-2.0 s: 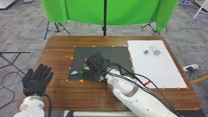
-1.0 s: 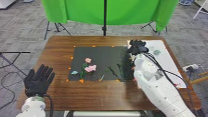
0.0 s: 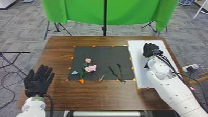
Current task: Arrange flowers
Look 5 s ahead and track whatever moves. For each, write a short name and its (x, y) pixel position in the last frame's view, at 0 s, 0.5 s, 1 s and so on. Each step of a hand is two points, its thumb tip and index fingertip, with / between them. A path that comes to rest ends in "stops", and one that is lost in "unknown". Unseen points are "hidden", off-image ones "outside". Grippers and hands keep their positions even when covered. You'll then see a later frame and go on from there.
round teal flower: hidden (157, 52) (157, 52) (157, 52) (157, 52) (157, 52) (157, 52) hidden hidden hidden (112, 66)
right hand: (145, 55)/(145, 49) (134, 52)/(134, 46) (104, 61)/(102, 55) (102, 66)/(100, 61) (114, 62)/(112, 54) (139, 55)/(139, 46) (157, 54)/(159, 47) (153, 55)/(154, 49) (143, 55)/(143, 49) (111, 59)/(109, 53) (111, 66)/(109, 59)

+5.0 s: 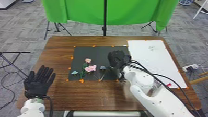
pale white flower sprig: (151, 49) (151, 49) hidden (151, 49) (148, 50) (141, 53) (126, 63) (123, 67) (123, 69) stops
left hand: (32, 71)/(43, 66) (33, 71)/(43, 66) (33, 72)/(43, 66) (33, 72)/(44, 67) (33, 72)/(44, 66) (33, 71)/(43, 66) (32, 71)/(43, 66) (32, 71)/(43, 66) (32, 71)/(43, 66) (30, 68)/(41, 62) (26, 64)/(38, 57)
right hand: (111, 66)/(109, 59) (119, 60)/(118, 50) (137, 50)/(137, 39) (151, 49)/(150, 41) (149, 51)/(149, 47) (142, 55)/(141, 50) (128, 64)/(126, 59) (126, 68)/(124, 63) (127, 71)/(123, 63) (132, 64)/(130, 57) (139, 56)/(139, 49)

